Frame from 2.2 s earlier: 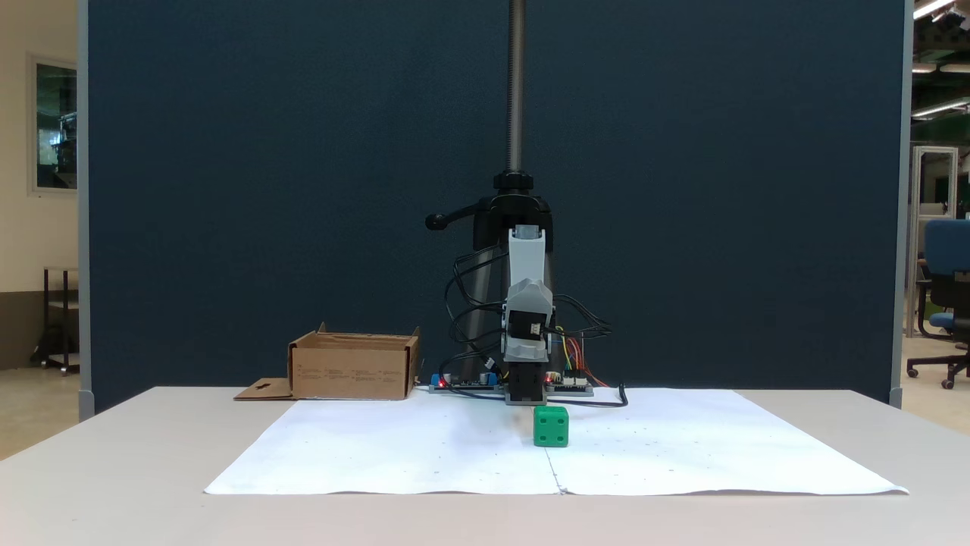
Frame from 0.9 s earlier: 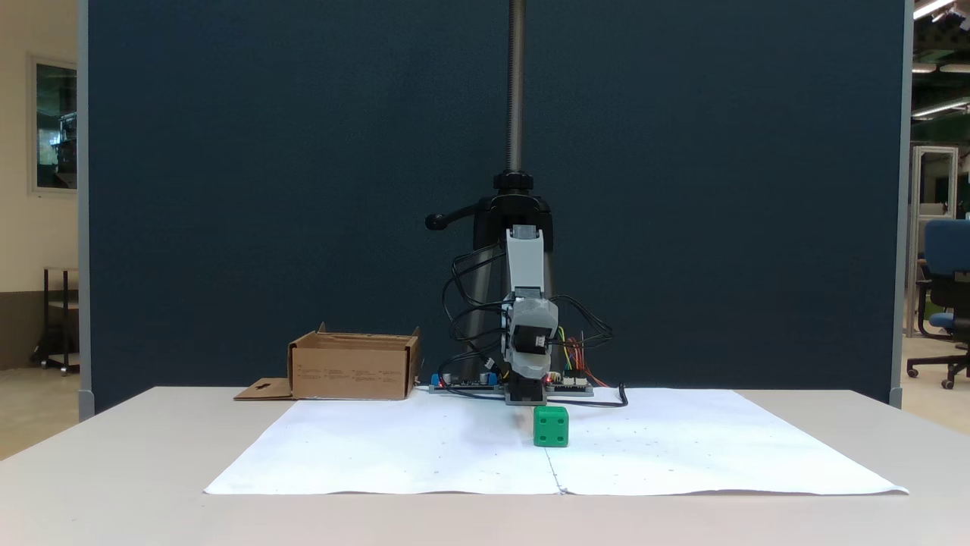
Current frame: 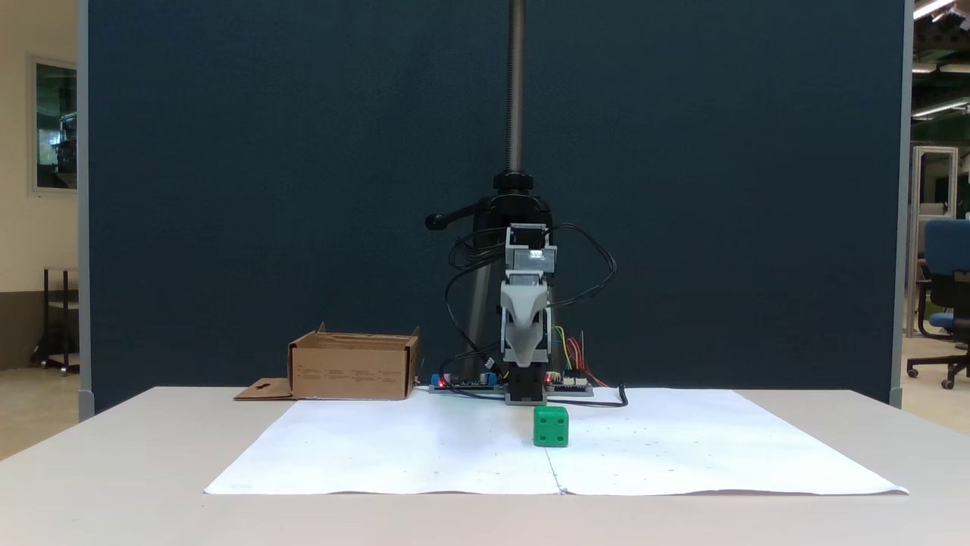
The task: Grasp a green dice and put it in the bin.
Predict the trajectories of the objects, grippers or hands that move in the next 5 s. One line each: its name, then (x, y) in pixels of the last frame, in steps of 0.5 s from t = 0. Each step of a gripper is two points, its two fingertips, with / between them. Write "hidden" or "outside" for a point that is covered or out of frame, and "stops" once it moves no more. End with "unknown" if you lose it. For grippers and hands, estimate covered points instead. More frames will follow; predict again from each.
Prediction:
green dice: (550, 426) (550, 426) (550, 426) (550, 426) (550, 426) (550, 426) (550, 426) (550, 426) (550, 426) (544, 423) (515, 408)
gripper: (527, 309)/(528, 343) (536, 357)/(540, 369) (552, 387)/(553, 391) (559, 403)/(558, 403) (560, 420)/(561, 415) (560, 438)/(560, 429) (559, 452)/(560, 439) (559, 456)/(559, 442) (559, 455)/(560, 445) stops

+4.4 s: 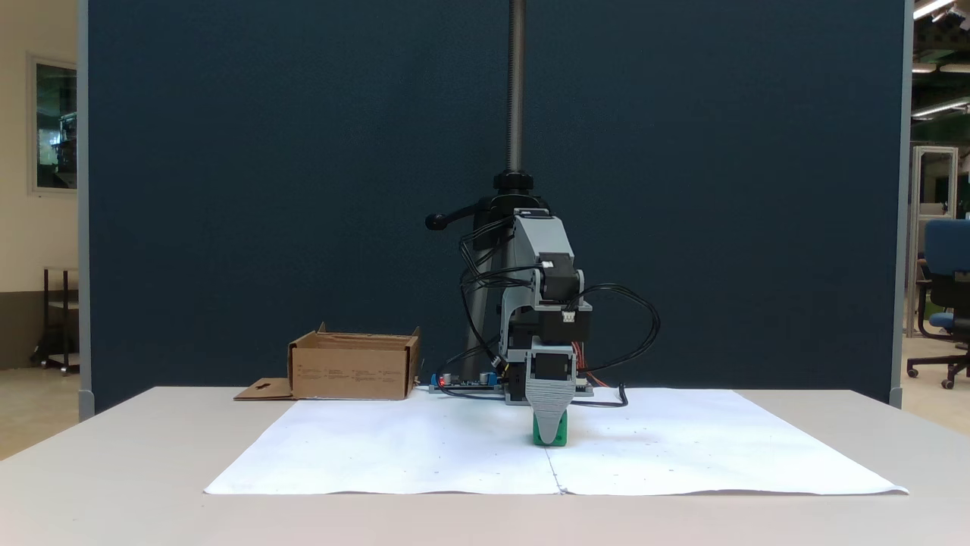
green dice: (550, 426) (521, 411) (491, 396) (400, 345) (337, 316) (337, 319) (355, 332) hidden hidden hidden hidden
gripper: (559, 455)/(560, 446) (559, 459)/(560, 451) (503, 429)/(512, 428) (345, 328)/(364, 343) (285, 290)/(300, 308) (300, 287)/(313, 302) (324, 326)/(340, 338) (304, 305)/(330, 328) (268, 189)/(283, 237) (471, 183)/(477, 240) (526, 306)/(527, 353)

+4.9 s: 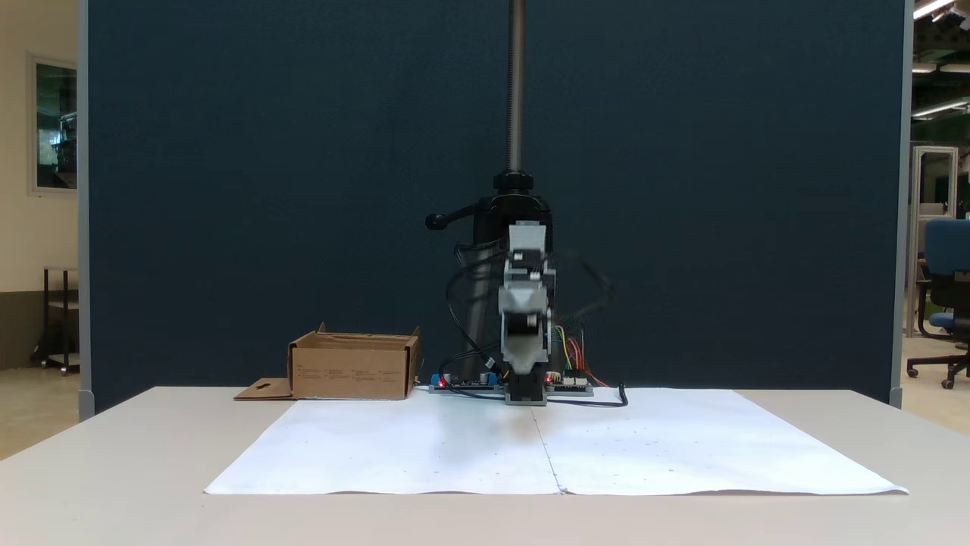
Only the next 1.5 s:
gripper: (525, 286)/(528, 335) (543, 324)/(542, 371) (543, 275)/(543, 325) (541, 235)/(542, 281)

